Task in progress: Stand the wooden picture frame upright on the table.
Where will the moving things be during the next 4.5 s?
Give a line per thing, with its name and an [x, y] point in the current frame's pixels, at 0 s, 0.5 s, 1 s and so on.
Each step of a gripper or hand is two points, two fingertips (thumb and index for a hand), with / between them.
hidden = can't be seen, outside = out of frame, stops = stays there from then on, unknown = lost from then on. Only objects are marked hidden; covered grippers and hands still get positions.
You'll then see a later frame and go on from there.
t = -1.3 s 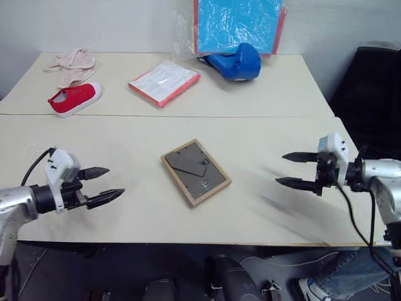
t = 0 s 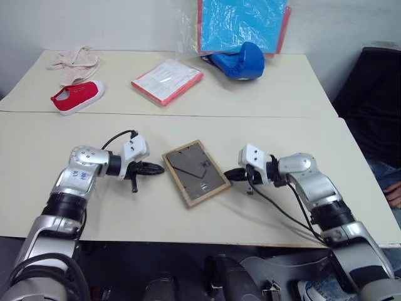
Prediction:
wooden picture frame: [197, 174] [197, 173] [198, 172] [198, 167] [200, 159] [203, 155] [202, 150] [203, 145] [199, 146] [189, 140]
left gripper: [163, 168]/[165, 171] [174, 170]/[177, 170] [185, 180]/[188, 178] [191, 186]/[194, 183] [192, 185]/[196, 182] [195, 183]/[200, 181] [197, 180]/[202, 180] [198, 175]/[204, 176] [155, 167]/[164, 176] [124, 174]/[135, 193]
right gripper: [224, 173]/[224, 176] [221, 181]/[221, 184] [220, 183]/[220, 186] [222, 174]/[221, 181] [220, 151]/[214, 168] [210, 138]/[201, 166] [225, 132]/[223, 156] [221, 128]/[224, 145] [212, 131]/[216, 145] [206, 129]/[206, 145]
human hand: [383, 191]/[385, 198] [385, 193]/[388, 200] [390, 198]/[393, 204] [392, 200]/[395, 207] outside outside outside outside outside outside

